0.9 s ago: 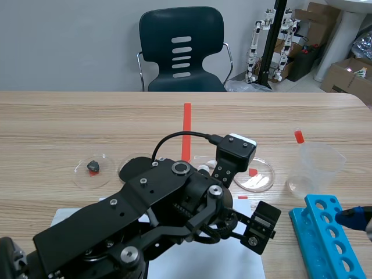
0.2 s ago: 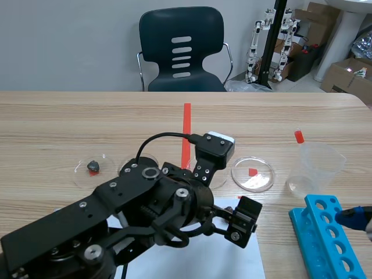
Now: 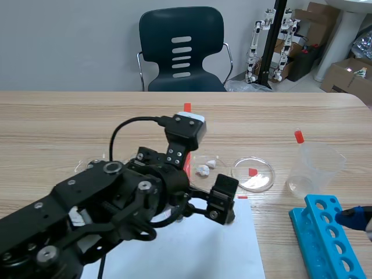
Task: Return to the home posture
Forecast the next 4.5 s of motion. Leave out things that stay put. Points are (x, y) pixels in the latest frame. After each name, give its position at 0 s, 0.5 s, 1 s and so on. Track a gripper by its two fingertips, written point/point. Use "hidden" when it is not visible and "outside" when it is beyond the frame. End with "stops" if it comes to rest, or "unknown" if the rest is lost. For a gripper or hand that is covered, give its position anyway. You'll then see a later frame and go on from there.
robot's left gripper: (181, 172)/(225, 187) (82, 163)/(129, 174) (17, 198)/(74, 210) outside/(50, 223) outside/(48, 235) stops

